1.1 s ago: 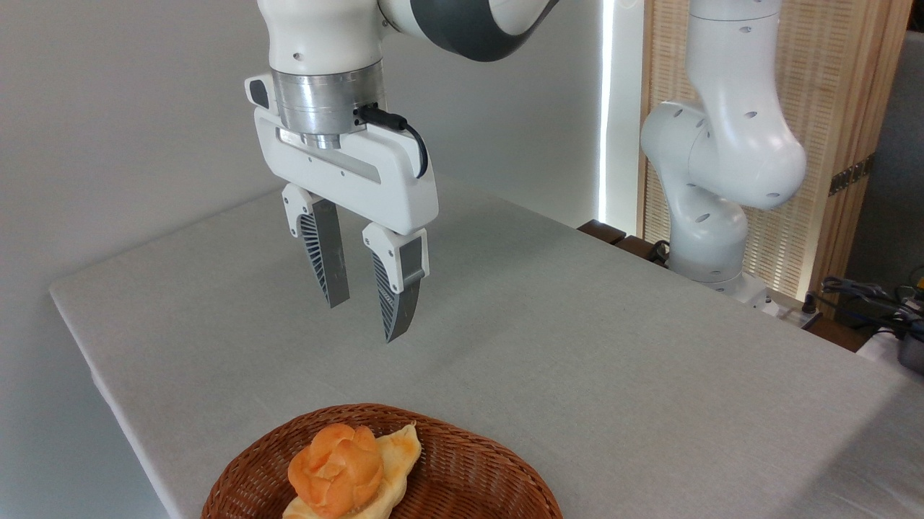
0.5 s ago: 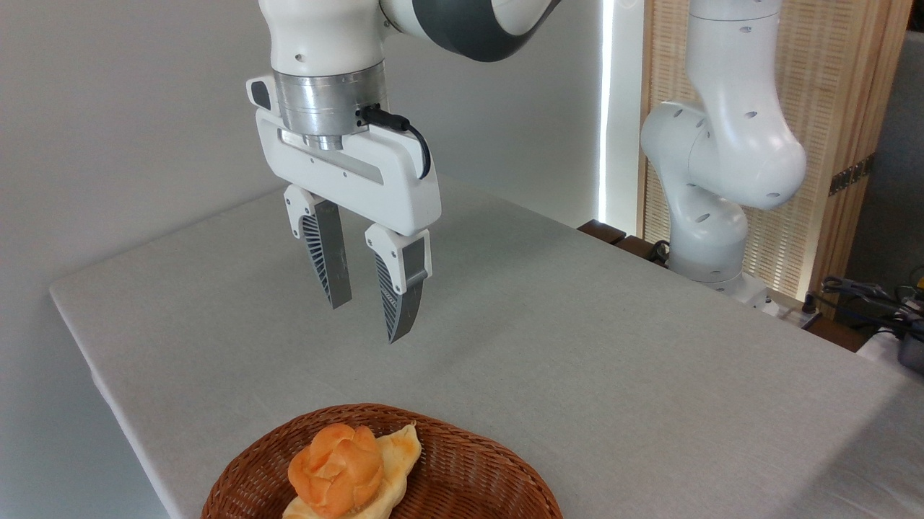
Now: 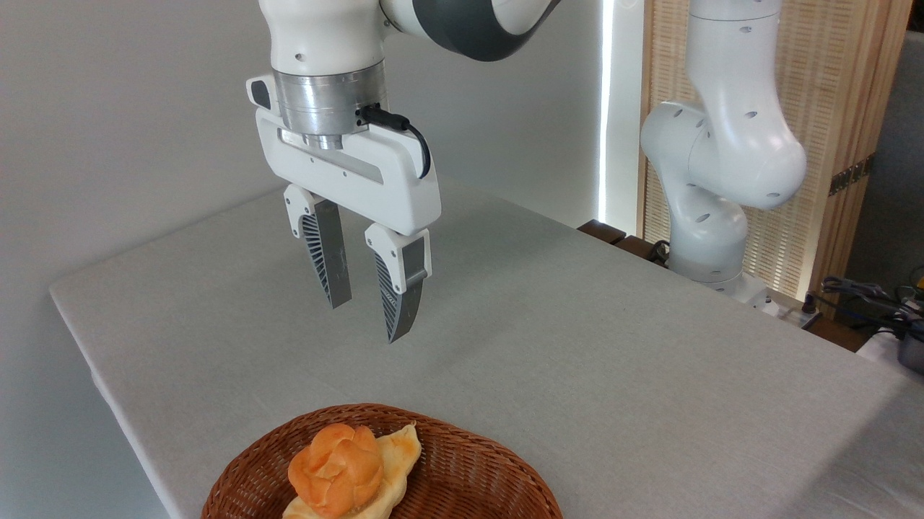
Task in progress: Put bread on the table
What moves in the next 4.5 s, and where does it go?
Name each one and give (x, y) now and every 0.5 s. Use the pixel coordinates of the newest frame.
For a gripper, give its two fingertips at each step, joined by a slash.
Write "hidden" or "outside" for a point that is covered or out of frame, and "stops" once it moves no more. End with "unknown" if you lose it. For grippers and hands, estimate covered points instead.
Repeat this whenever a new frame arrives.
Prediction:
round orange bread roll: (336, 470) (336, 470) (337, 471) (337, 472) (338, 474) (328, 466) (353, 398) (387, 361) (410, 366) (427, 371)
robot gripper: (341, 306)/(394, 342) (334, 312)/(389, 349) (328, 337)/(383, 376) (321, 391)/(378, 432) (315, 445)/(372, 488) (312, 446)/(348, 475) (337, 378)/(365, 400) (365, 338)/(393, 360) (376, 338)/(411, 363) (385, 337)/(426, 366)

